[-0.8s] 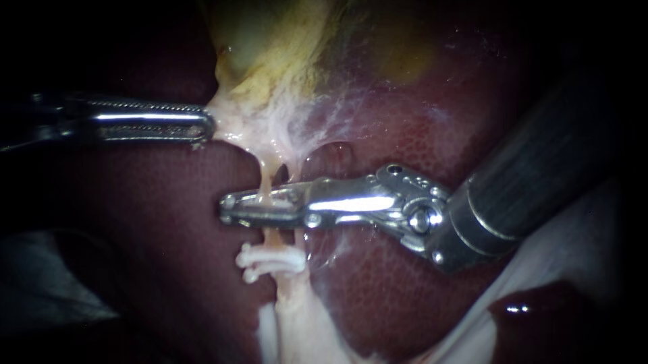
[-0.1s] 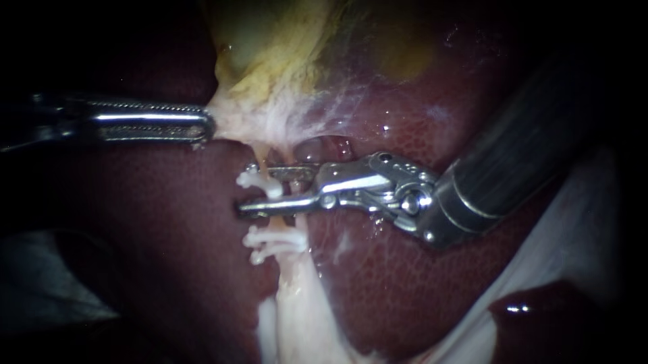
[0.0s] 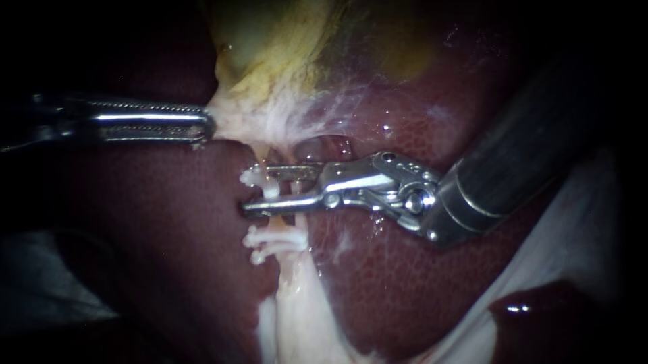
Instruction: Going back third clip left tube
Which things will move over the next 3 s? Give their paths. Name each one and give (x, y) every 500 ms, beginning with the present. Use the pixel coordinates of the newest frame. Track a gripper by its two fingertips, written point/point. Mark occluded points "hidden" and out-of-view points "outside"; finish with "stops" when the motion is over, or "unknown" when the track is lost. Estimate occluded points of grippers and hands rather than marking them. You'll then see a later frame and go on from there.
white surgical clip: (260, 182) (260, 187) (259, 189) (259, 187) (262, 188) (269, 192) (274, 195)
left gripper: (214, 120)/(213, 133) (212, 120)/(211, 133) (212, 120)/(211, 133) (210, 121)/(209, 134) (214, 122)/(212, 135) (226, 124)/(224, 137) (236, 125)/(234, 139)
right gripper: (253, 169)/(242, 209) (243, 181)/(237, 223) (232, 191)/(227, 234) (263, 196)/(258, 246) (315, 196)/(312, 255) (353, 188)/(353, 251) (384, 181)/(386, 248)

